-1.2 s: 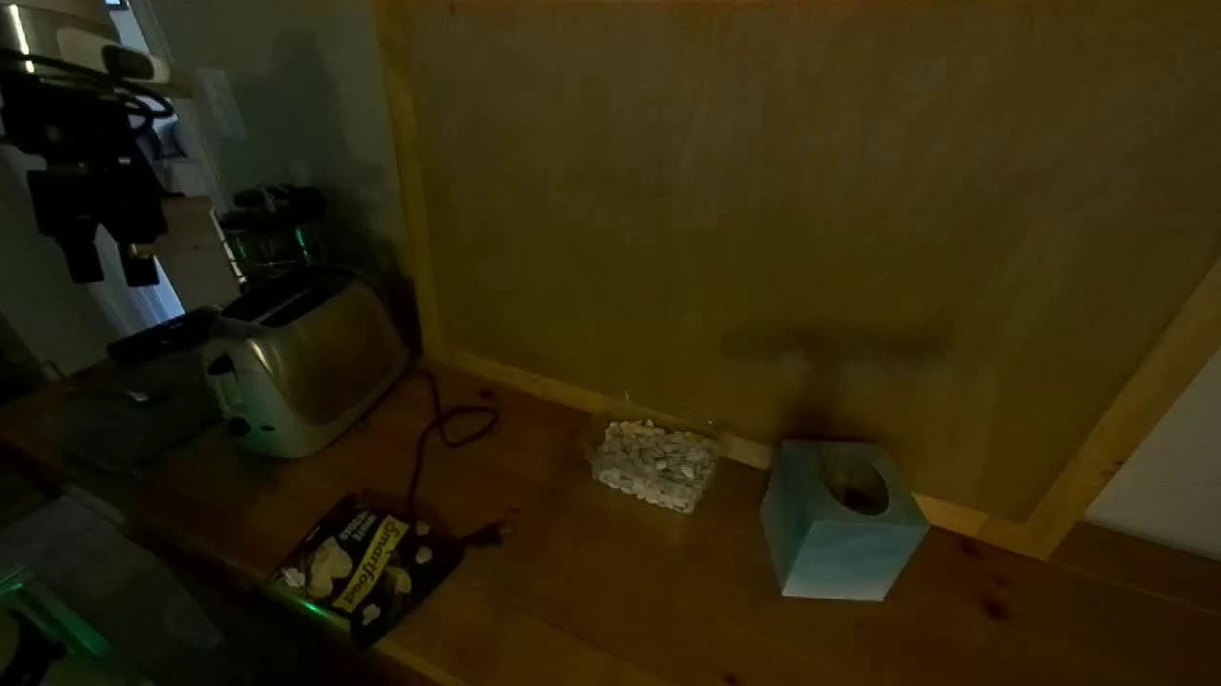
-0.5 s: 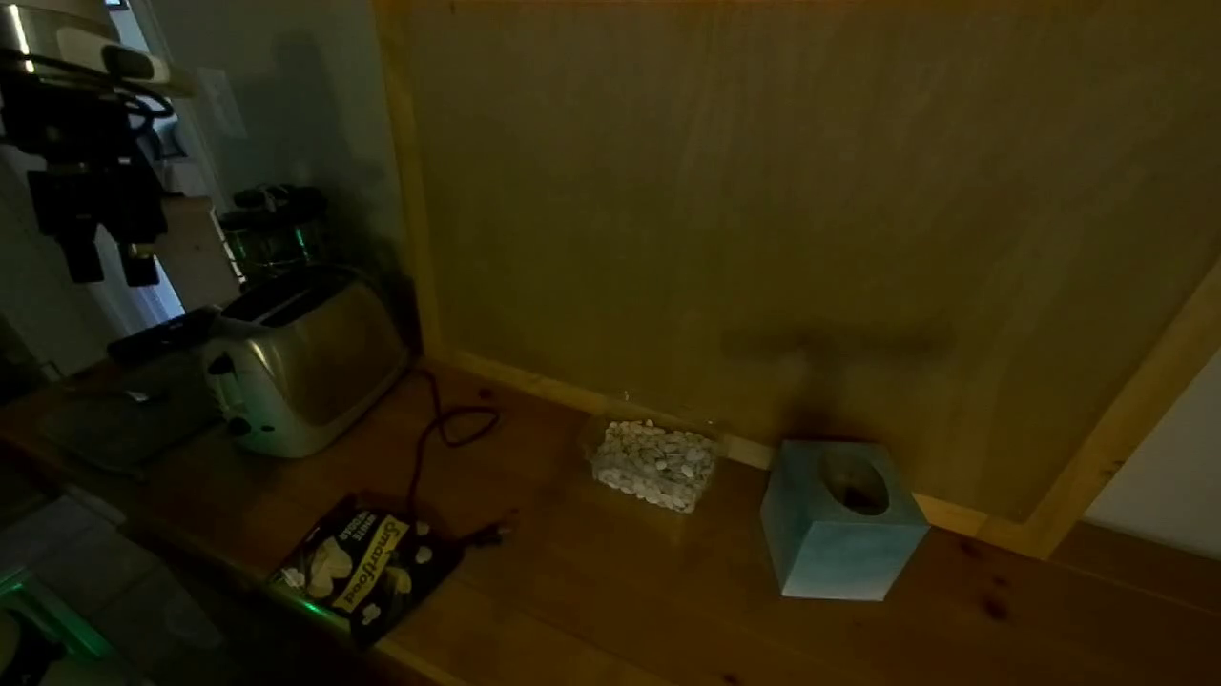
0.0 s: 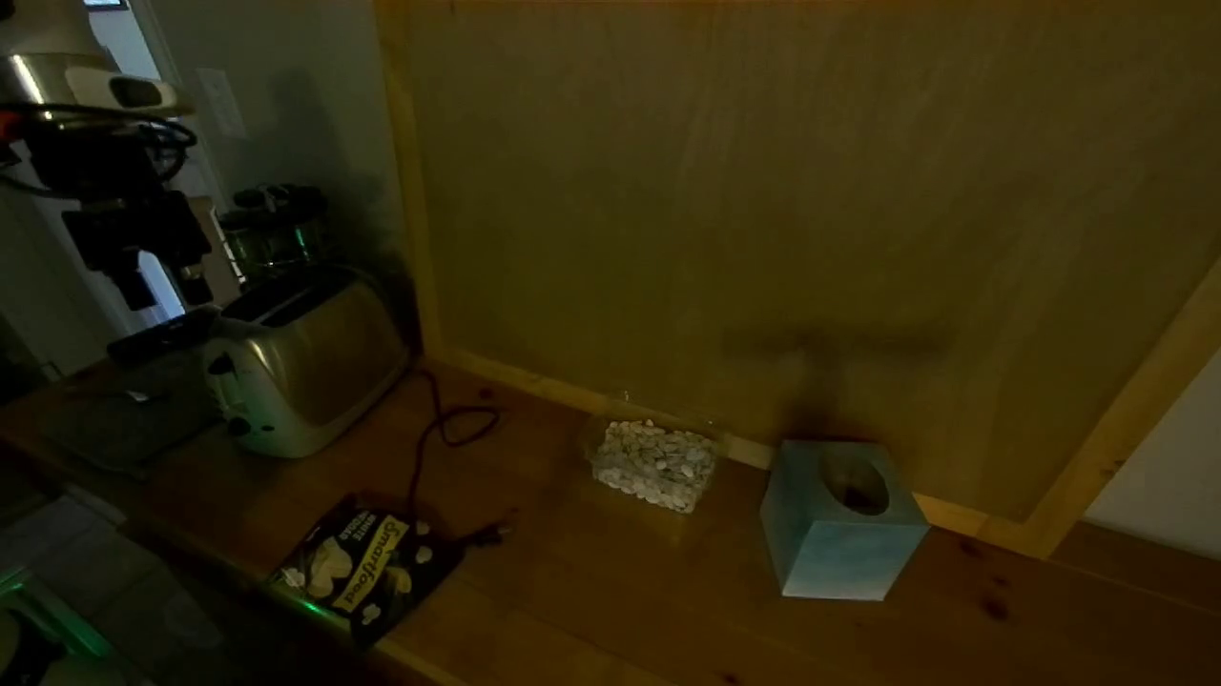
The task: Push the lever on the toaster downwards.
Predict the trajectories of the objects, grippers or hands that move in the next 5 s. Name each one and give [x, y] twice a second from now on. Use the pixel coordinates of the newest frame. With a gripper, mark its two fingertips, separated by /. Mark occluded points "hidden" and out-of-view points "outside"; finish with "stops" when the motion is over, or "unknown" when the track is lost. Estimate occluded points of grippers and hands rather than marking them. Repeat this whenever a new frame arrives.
gripper: [198, 300]/[146, 305] [210, 325]/[160, 324] [221, 310]/[167, 303] [231, 320]/[192, 306] [216, 354]/[207, 350] [210, 363]/[209, 362] [217, 361]/[216, 360] [222, 368]/[220, 367] [225, 376]/[224, 376] stops

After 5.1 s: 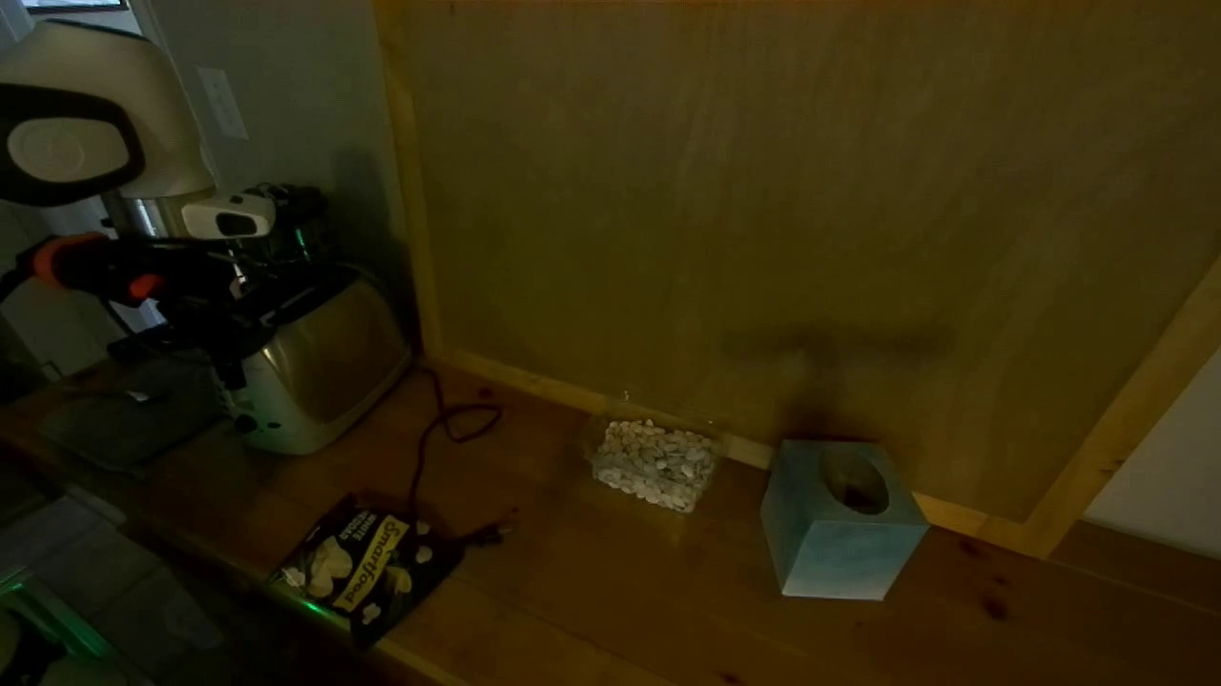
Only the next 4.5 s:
black toaster lever: [233, 377] [241, 378] [249, 379] [254, 382] [256, 383] [255, 381] [251, 371] [246, 358] stops
gripper: [232, 377]/[232, 377] [243, 377]/[243, 377] [248, 378]/[247, 378] [254, 384]/[253, 383] [255, 383]/[254, 383] [255, 384]/[254, 383] [253, 378]/[251, 377] [241, 364]/[238, 363] [237, 337]/[206, 333] [228, 303]/[173, 298]

